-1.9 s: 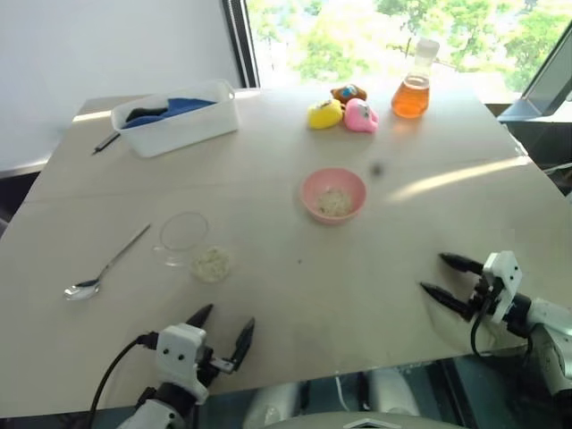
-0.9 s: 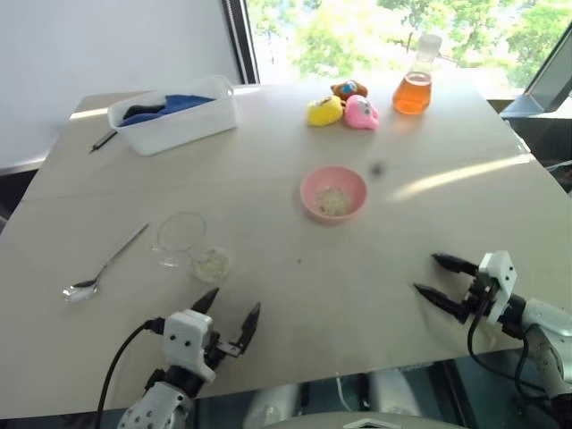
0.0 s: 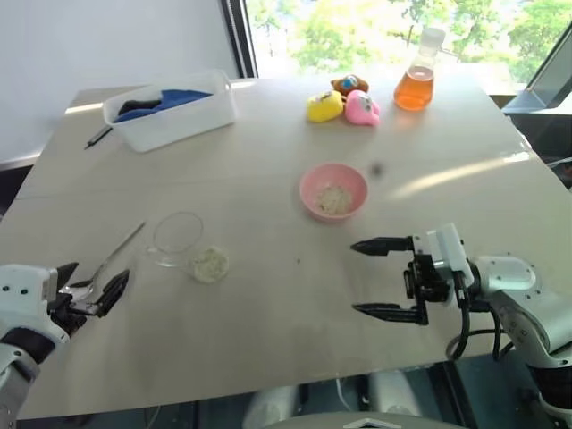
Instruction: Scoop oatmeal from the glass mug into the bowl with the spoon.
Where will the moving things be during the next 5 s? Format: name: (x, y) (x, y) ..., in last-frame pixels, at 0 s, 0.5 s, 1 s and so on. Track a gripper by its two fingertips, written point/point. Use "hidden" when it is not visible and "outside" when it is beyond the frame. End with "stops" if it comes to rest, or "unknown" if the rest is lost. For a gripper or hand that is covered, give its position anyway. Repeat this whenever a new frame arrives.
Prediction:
metal spoon: (104, 265) (104, 265) (97, 268) (79, 226) (106, 95) (282, 122) (329, 144) (333, 149) (336, 146) (339, 135) (340, 138)
glass mug: (193, 248) (193, 248) (184, 251) (185, 249) (183, 250) stops
left gripper: (78, 263)/(129, 270) (81, 264)/(124, 271) (93, 269)/(105, 272) (79, 228)/(85, 230) (104, 95)/(112, 99) (276, 124)/(281, 128) (320, 146)/(325, 150) (322, 152)/(326, 157) (306, 136)/(318, 148) (261, 90)/(295, 120) (100, 139)/(146, 151)
right gripper: (350, 247)/(351, 307) (350, 241)/(348, 298) (351, 239)/(347, 294) (350, 236)/(347, 290) (356, 194)/(344, 241) (367, 113)/(342, 129) (360, 103)/(339, 108) (354, 110)/(343, 113) (357, 106)/(352, 109) (369, 93)/(364, 96) (370, 98)/(366, 101)

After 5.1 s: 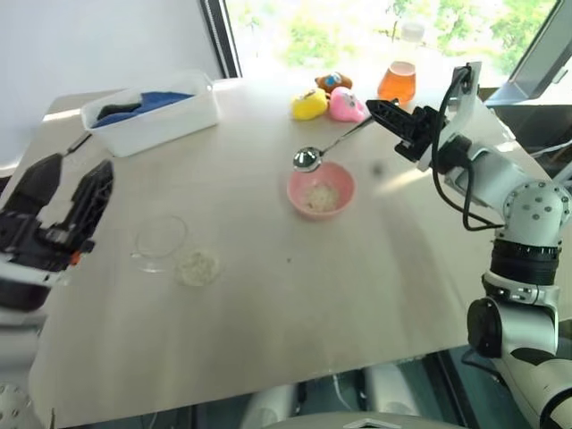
metal spoon: (340, 139) (341, 144) (342, 145) (344, 146) (345, 147) (347, 149) (348, 150) (349, 149) (349, 147) (306, 131) (286, 156)
glass mug: (178, 251) (181, 250) (181, 250) (184, 248) (185, 248) (187, 248) (189, 248) (195, 246) (202, 246) (255, 191) (265, 177)
left gripper: (62, 154)/(110, 160) (50, 294)/(108, 295) (103, 256)/(158, 263) (113, 241)/(165, 248) (114, 236)/(164, 242) (126, 236)/(168, 241) (142, 243)/(174, 247) (150, 236)/(174, 240) (164, 229)/(174, 231) (226, 167)/(232, 172) (240, 146)/(244, 150)
right gripper: (370, 100)/(366, 103) (369, 106)/(365, 109) (371, 107)/(366, 110) (372, 108)/(367, 111) (374, 110)/(369, 112) (375, 112)/(370, 115) (375, 113)/(371, 116) (376, 112)/(371, 115) (376, 110)/(372, 113) (329, 86)/(324, 88) (292, 119)/(288, 123)

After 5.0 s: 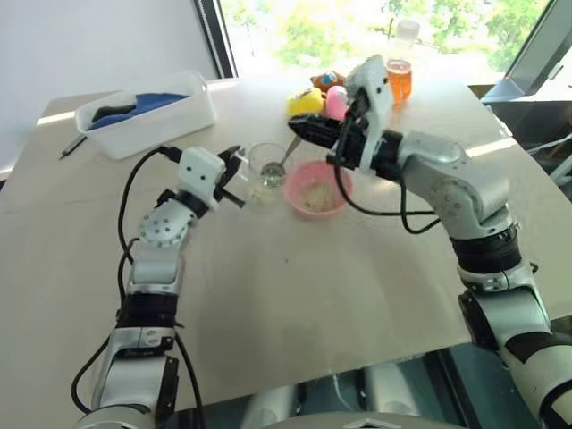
metal spoon: (286, 156) (275, 186) (282, 171) (290, 160) (297, 150) (304, 144) (307, 139) (340, 134) (346, 145) (328, 125) (307, 94)
glass mug: (265, 177) (271, 184) (266, 190) (265, 192) (267, 190) (267, 189) (265, 189) (265, 189) (264, 190) stops
left gripper: (240, 146)/(244, 150) (247, 152)/(251, 156) (243, 158)/(248, 162) (243, 162)/(247, 166) (244, 162)/(248, 167) (243, 162)/(247, 166) (240, 161)/(244, 165) (240, 161)/(243, 165) (237, 164)/(242, 168) (236, 165)/(240, 169) (234, 167)/(239, 172)
right gripper: (292, 119)/(288, 123) (269, 159)/(266, 166) (293, 134)/(289, 138) (311, 119)/(308, 122) (325, 108)/(321, 111) (337, 103)/(333, 106) (344, 97)/(341, 100) (374, 97)/(371, 100) (364, 105)/(360, 109) (344, 80)/(340, 84) (328, 43)/(324, 46)

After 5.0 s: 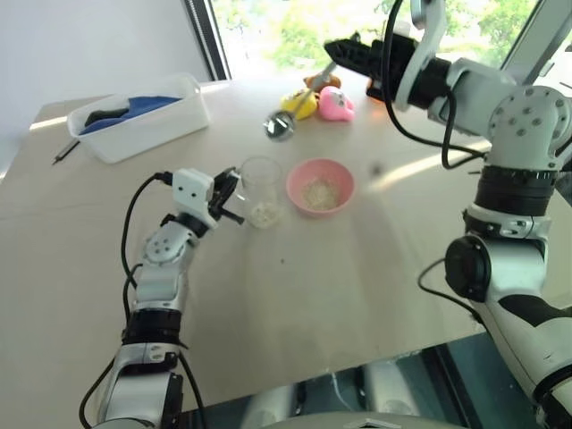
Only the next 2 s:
metal spoon: (307, 94) (279, 155) (264, 196) stops
left gripper: (234, 167)/(239, 172) (230, 172)/(235, 177) (228, 176)/(232, 181) (215, 185)/(240, 201) (198, 192)/(229, 206)
right gripper: (328, 43)/(324, 46) (295, 87)/(286, 91) (291, 88)/(278, 92) (309, 73)/(296, 76) (363, 103)/(335, 105)

